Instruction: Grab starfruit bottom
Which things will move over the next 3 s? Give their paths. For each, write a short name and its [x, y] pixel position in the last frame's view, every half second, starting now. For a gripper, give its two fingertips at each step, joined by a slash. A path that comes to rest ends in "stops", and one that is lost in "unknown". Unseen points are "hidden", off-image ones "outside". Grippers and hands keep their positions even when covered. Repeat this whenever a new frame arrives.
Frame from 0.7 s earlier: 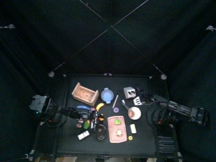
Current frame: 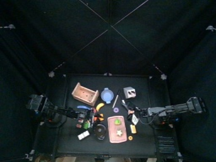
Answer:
robot's left gripper: [103, 118]/[102, 124] [103, 116]/[102, 123] [100, 115]/[99, 122] [98, 114]/[97, 121] [96, 114]/[95, 121] stops
robot's right gripper: [126, 119]/[127, 119] [124, 124]/[124, 124] [123, 131]/[123, 125] [121, 135]/[121, 127] [120, 138]/[120, 130] stops

